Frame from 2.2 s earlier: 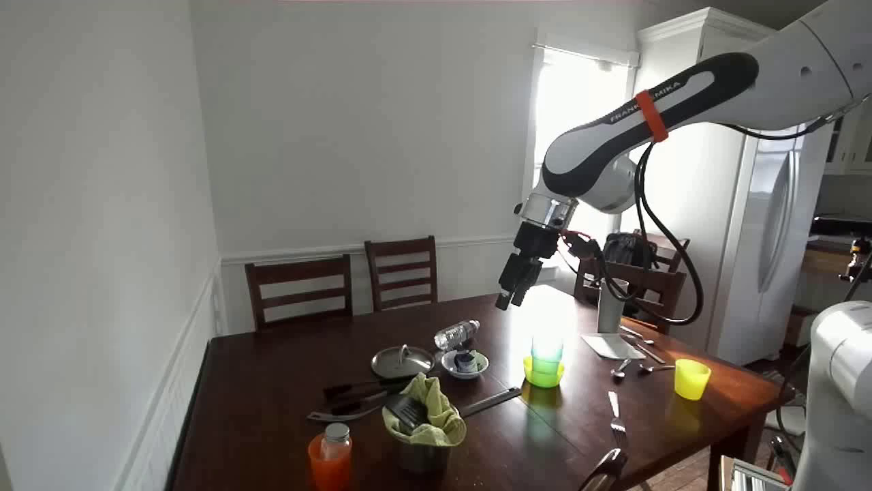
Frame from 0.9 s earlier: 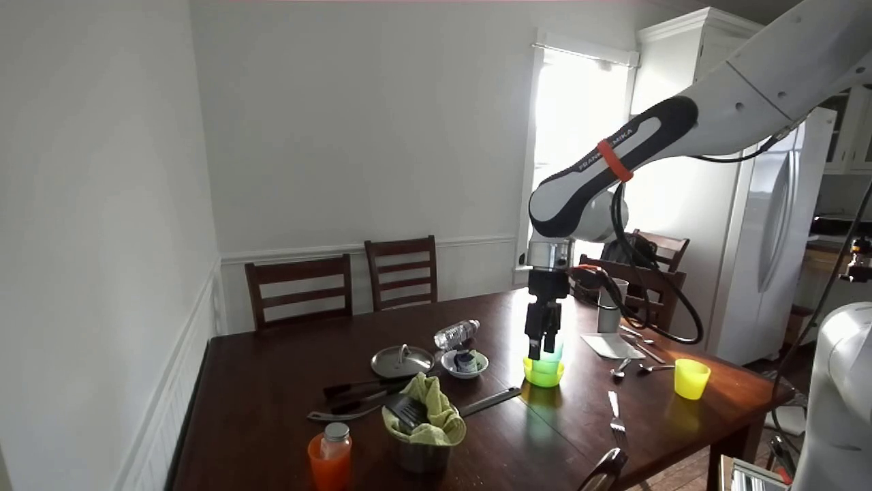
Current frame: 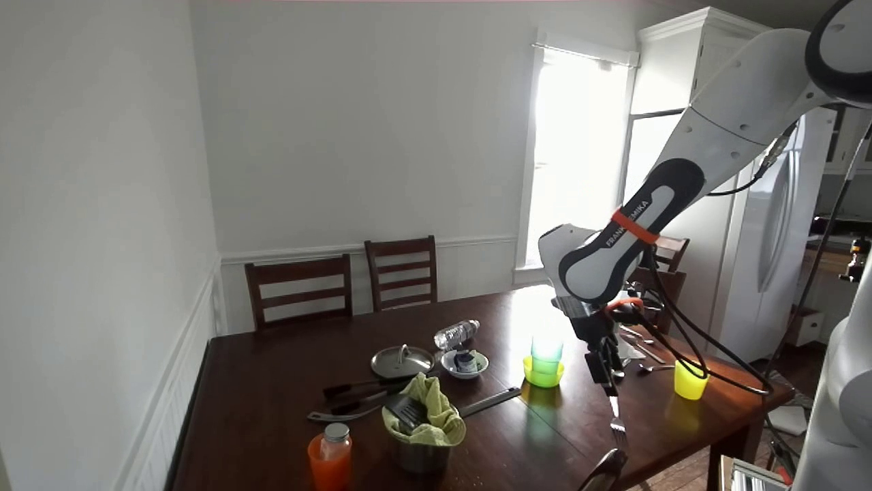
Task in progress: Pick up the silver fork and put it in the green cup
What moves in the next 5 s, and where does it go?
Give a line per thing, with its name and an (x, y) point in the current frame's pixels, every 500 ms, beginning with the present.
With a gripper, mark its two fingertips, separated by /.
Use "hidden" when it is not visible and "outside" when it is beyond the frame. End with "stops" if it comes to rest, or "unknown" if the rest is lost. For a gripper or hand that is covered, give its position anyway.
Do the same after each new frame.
gripper: (617, 368)/(612, 393) (619, 370)/(614, 395) (611, 375)/(610, 403) (604, 383)/(603, 411) (617, 390)/(617, 420) (624, 403)/(627, 434) (620, 400)/(623, 433) (617, 406)/(619, 439) (616, 410)/(616, 443) (615, 420)/(615, 439) (612, 421)/(612, 427)

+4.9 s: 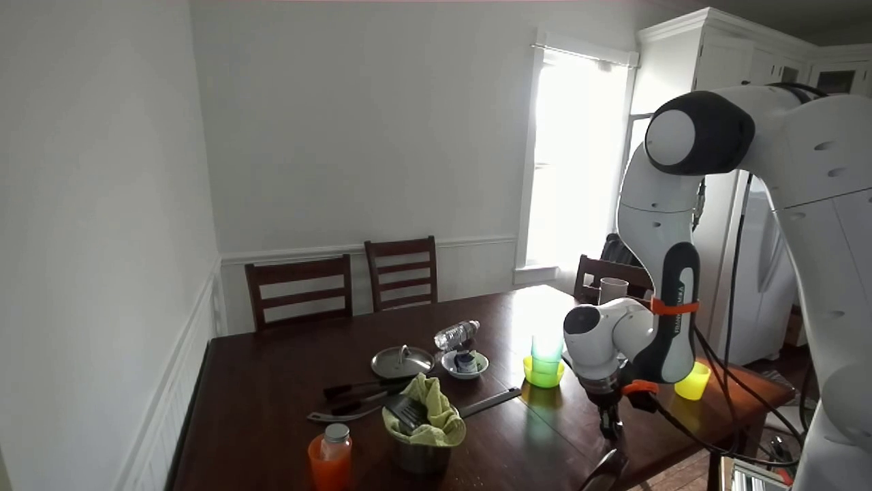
silver fork: (616, 415) (615, 415) (614, 406) (612, 394) (608, 382) (604, 373) (599, 350) (597, 337) (591, 329) (582, 319) (570, 316)
gripper: (612, 421)/(612, 429) (612, 417)/(612, 423) (616, 406)/(616, 410) (613, 394)/(612, 397) (610, 382)/(610, 384) (606, 374)/(606, 376) (599, 350)/(599, 352) (597, 334)/(597, 336) (595, 332)/(595, 334) (584, 313)/(584, 315) (572, 310)/(572, 312)

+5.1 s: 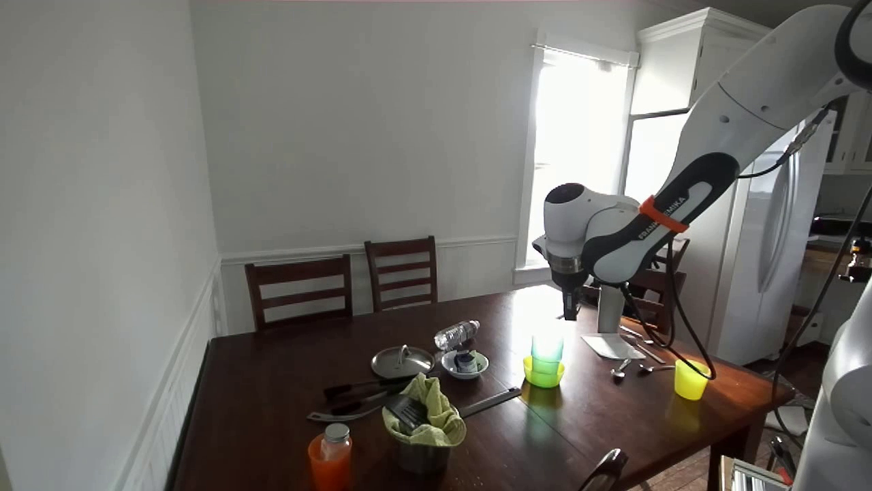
silver fork: (568, 315) (561, 318) (561, 324) (557, 331) (551, 336) (552, 340) (555, 345) (558, 350) stops
gripper: (570, 311)/(570, 313) (562, 313)/(562, 315) (562, 317)/(562, 319) (562, 325)/(562, 327) (553, 327)/(553, 328) (558, 329)/(557, 331) (560, 334)/(560, 335) stops

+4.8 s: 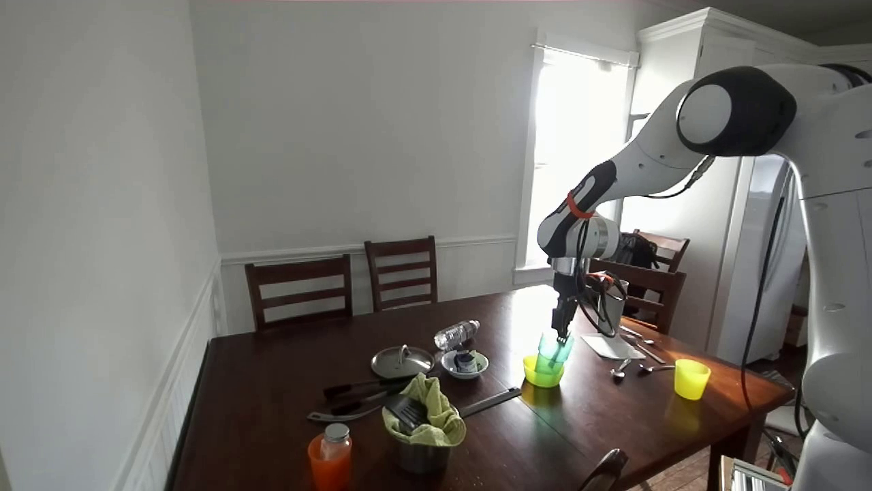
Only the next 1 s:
gripper: (563, 337)/(562, 338) (557, 335)/(553, 338) (553, 330)/(543, 336)

